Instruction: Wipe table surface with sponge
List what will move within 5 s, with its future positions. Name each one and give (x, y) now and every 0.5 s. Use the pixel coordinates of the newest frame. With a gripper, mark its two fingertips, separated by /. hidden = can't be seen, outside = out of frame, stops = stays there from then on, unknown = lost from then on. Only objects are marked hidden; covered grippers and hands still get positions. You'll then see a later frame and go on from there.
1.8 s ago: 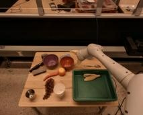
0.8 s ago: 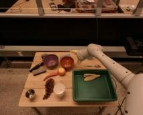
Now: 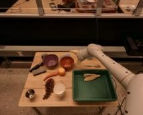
robot's right gripper: (76, 64)/(70, 52) (76, 64)/(70, 52) (76, 61)/(70, 49) (76, 60)/(70, 48) (76, 59)/(69, 49) (76, 59)/(70, 49) (76, 57)/(70, 46) (76, 57)/(70, 46) (74, 54)/(67, 44) (73, 54)/(65, 44) (72, 55)/(65, 46)

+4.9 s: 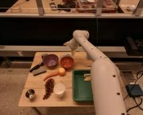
red bowl: (67, 62) (67, 62) (66, 63) (65, 63) stops
robot's right gripper: (72, 55)/(64, 45) (72, 57)/(65, 47) (73, 58)/(65, 49) (74, 59)/(68, 49) (75, 59)/(68, 49) (72, 60)/(66, 50) (72, 61)/(65, 51) (71, 62)/(64, 52) stops

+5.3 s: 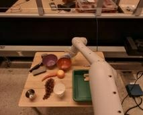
blue sponge: (66, 57) (66, 57) (66, 57) (66, 57) (66, 57) (66, 57) (66, 57) (66, 57) (66, 57) (66, 57) (69, 59)
robot's right gripper: (71, 61)/(65, 53) (69, 58)/(67, 56) (68, 58)/(68, 57) (71, 59)/(68, 54) (72, 60)/(67, 50) (73, 59)/(67, 50) (72, 59)/(66, 50) (71, 60)/(65, 51) (70, 60)/(65, 53) (68, 59)/(66, 56) (70, 59)/(70, 59)

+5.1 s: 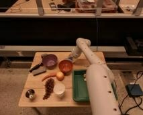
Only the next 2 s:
blue sponge: (69, 59) (73, 63) (74, 66) stops
red bowl: (66, 66) (66, 69) (65, 70) stops
orange fruit: (60, 76) (59, 77) (57, 78) stops
robot's right gripper: (71, 60)/(71, 59) (75, 62)/(74, 62) (77, 65)/(76, 65) stops

